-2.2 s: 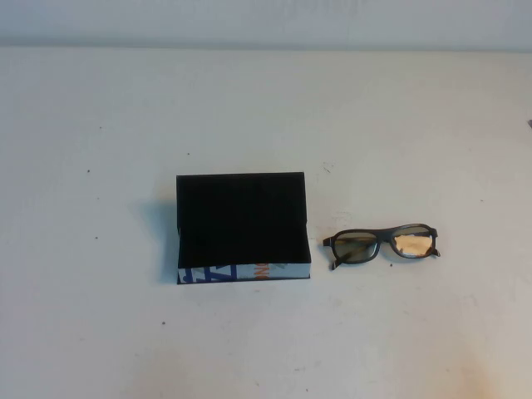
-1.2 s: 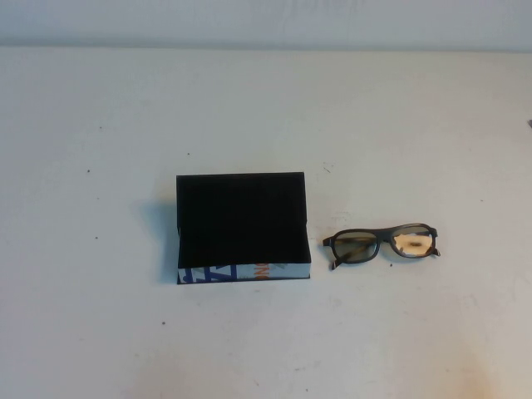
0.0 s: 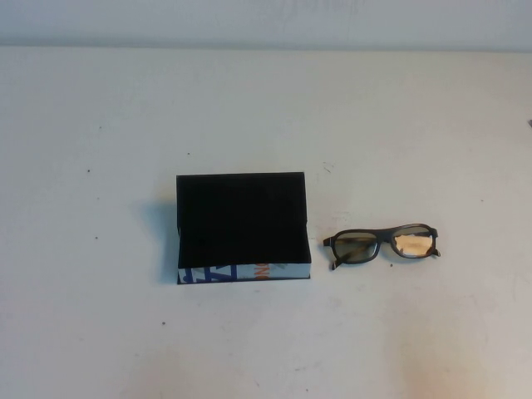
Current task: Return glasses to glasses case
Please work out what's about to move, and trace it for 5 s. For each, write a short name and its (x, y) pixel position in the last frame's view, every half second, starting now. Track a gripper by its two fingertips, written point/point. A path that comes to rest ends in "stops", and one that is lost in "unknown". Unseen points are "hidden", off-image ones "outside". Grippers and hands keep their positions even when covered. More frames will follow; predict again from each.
robot's right gripper: outside outside (442, 274)/(443, 274) (404, 256)/(404, 231) (400, 262)/(395, 234) (384, 253)/(379, 225) (387, 262)/(381, 236) (388, 262)/(382, 237) (379, 243)/(374, 210) (380, 256)/(375, 223) (383, 255)/(380, 225)

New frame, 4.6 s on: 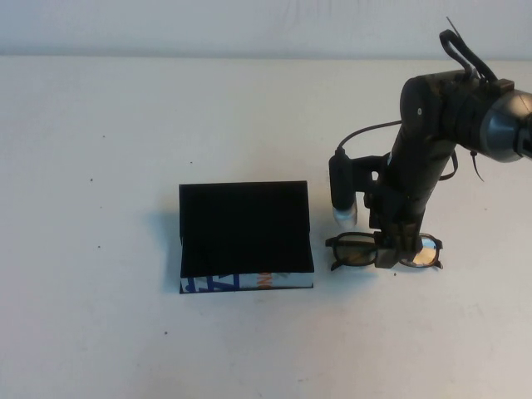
dark-framed glasses: (385, 250) (385, 250) (385, 252) (386, 254) (381, 234) (376, 208) (316, 209) (260, 240) (249, 249) (239, 242) (242, 246)
robot's right gripper: (380, 257)/(375, 226) (383, 253)/(380, 226) (384, 252)/(382, 234) (386, 252)/(384, 241) (387, 250)/(387, 248) (396, 214)/(396, 213) (320, 205)/(319, 203) (256, 240)/(256, 239) (251, 251)/(251, 250) (236, 236)/(236, 235) (244, 246)/(244, 245)

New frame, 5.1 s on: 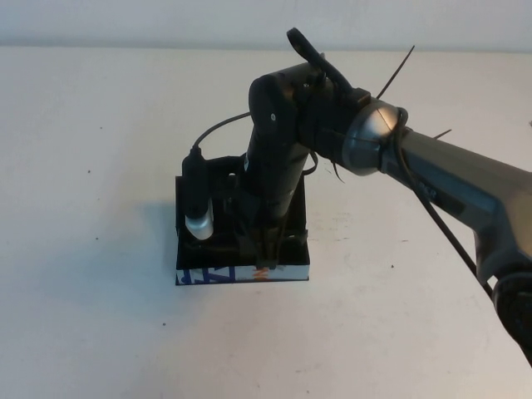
dark-framed glasses: (244, 247) (244, 253) (246, 263) (244, 256) (244, 256) (244, 256) (244, 256) (245, 259) stops
black glasses case: (242, 229) (242, 231) (244, 243) (241, 234) (241, 234) (241, 234) (241, 235) (243, 237) stops
robot's left gripper: outside outside outside outside outside outside (131, 291)/(131, 291) (183, 297)/(183, 297) (216, 289)/(216, 289) (216, 287)/(216, 287) (216, 279)/(216, 279)
robot's right gripper: (247, 250)/(247, 249) (242, 262)/(242, 257) (248, 235)/(247, 209) (249, 189)/(249, 183) (250, 189)/(250, 185) (248, 186)/(249, 183) (279, 140)/(279, 140) (278, 133)/(278, 133) (272, 143)/(272, 143) (268, 135)/(268, 135) (262, 149)/(262, 149)

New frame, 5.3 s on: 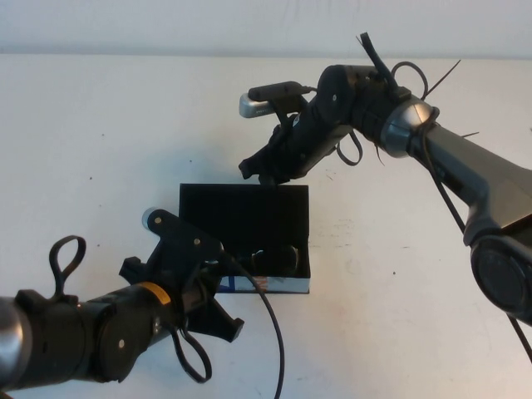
black glasses case: (244, 239) (249, 241) (249, 238) (249, 240) (249, 239) (239, 251) stops
robot's left gripper: (216, 279)/(216, 279) (215, 284)/(215, 284) (215, 279)/(215, 279) (215, 279)/(215, 279) (214, 278)/(214, 278) (214, 274)/(214, 274) (215, 275)/(215, 275) (217, 259)/(217, 259) (86, 229)/(86, 229) (2, 347)/(2, 347) (66, 395)/(66, 395)
robot's right gripper: (264, 177)/(264, 177) (266, 196)/(266, 196) (257, 164)/(257, 164) (260, 187)/(260, 187) (249, 173)/(249, 173) (231, 214)/(231, 214) (233, 262)/(233, 262) (239, 247)/(239, 247) (256, 180)/(256, 180) (352, 216)/(352, 216) (449, 290)/(449, 290)

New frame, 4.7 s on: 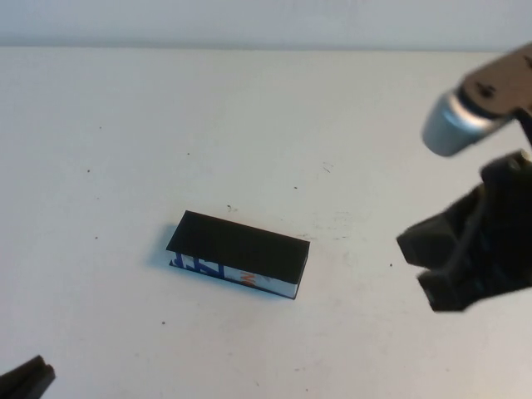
robot's left gripper: (44, 373)/(44, 373) outside outside outside outside outside outside outside outside outside outside
robot's right gripper: (407, 251)/(407, 251) (462, 306)/(462, 306) (467, 314)/(467, 314) outside outside outside outside stops

